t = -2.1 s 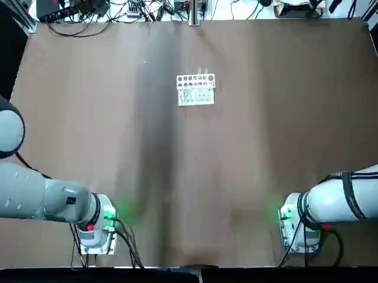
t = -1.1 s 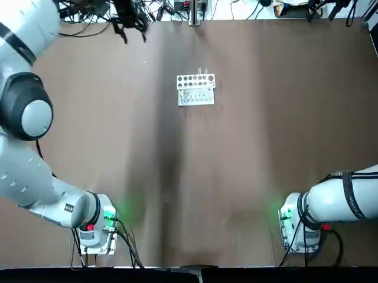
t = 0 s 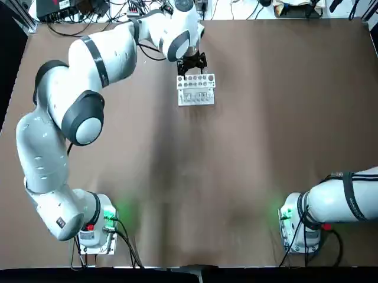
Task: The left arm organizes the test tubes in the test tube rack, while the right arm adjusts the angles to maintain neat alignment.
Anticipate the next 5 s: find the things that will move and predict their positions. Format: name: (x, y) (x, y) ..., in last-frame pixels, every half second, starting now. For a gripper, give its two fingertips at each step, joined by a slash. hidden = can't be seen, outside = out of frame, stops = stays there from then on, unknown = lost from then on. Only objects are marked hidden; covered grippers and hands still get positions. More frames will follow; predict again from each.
clear test tube: (195, 87) (195, 87) (195, 87) (195, 87) (195, 87) (195, 87) (195, 87) (195, 87) (195, 85) (196, 84) (196, 71)
left gripper: (184, 79)/(202, 75) (186, 82)/(201, 79) (187, 84)/(199, 82) (189, 85)/(198, 83) (191, 85)/(198, 83) (192, 85)/(198, 83) (192, 85)/(197, 83) (193, 84)/(197, 83) (193, 83)/(197, 81) (194, 81)/(197, 79) (194, 70)/(198, 68)
right gripper: (308, 17)/(331, 13) (308, 17)/(331, 10) (308, 18)/(331, 7) (307, 18)/(328, 10) (304, 20)/(324, 16) (301, 23)/(322, 21) (299, 24)/(320, 22) (298, 23)/(319, 22) (298, 23)/(318, 21) (298, 23)/(318, 21) (307, 18)/(320, 16)

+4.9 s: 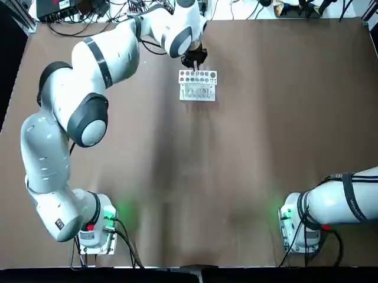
clear test tube: (197, 73) (192, 60) (191, 60) (193, 62) (195, 65) (196, 69) (196, 73) (196, 75) (197, 78) stops
left gripper: (194, 71)/(198, 70) (189, 59)/(193, 57) (189, 59)/(193, 58) (191, 61)/(196, 59) (193, 63)/(197, 62) (193, 66)/(198, 65) (193, 70)/(198, 69) (193, 73)/(198, 71) (194, 75)/(199, 73) (194, 76)/(200, 74) (191, 74)/(204, 70)
right gripper: (307, 18)/(320, 16) (308, 18)/(321, 15) (308, 18)/(321, 15) (308, 18)/(321, 16) (307, 18)/(321, 17) (307, 18)/(321, 17) (307, 18)/(320, 17) (307, 18)/(320, 17) (307, 19)/(320, 17) (301, 21)/(315, 19) (283, 29)/(301, 25)

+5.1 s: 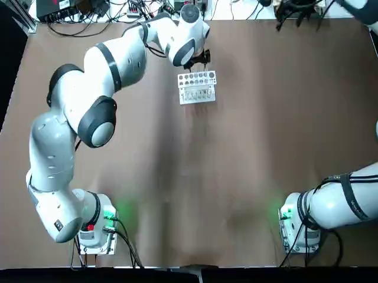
left gripper: (191, 73)/(205, 70) (180, 49)/(197, 42) (150, 30)/(170, 24) (114, 18)/(135, 16) (81, 16)/(102, 16) outside outside outside outside outside outside
right gripper: (278, 31)/(298, 27) (239, 54)/(256, 48) (213, 64)/(229, 60) (200, 70)/(212, 67) (198, 76)/(202, 74) (194, 75)/(198, 74) (190, 74)/(194, 73) (191, 72)/(195, 72) (191, 70)/(195, 71) (190, 69)/(194, 69) (189, 67)/(193, 67)

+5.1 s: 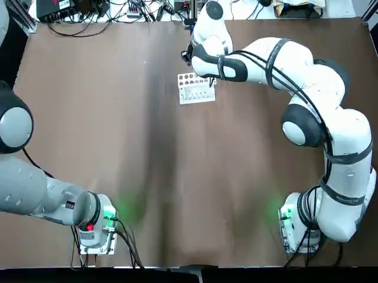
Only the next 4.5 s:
right gripper: (188, 66)/(193, 67) (190, 70)/(194, 70) (192, 73)/(196, 73) (193, 72)/(197, 72) (194, 70)/(198, 70) (202, 59)/(207, 57) (218, 37)/(223, 34) (239, 22)/(245, 19) (267, 22)/(278, 19) (296, 22)/(312, 20)

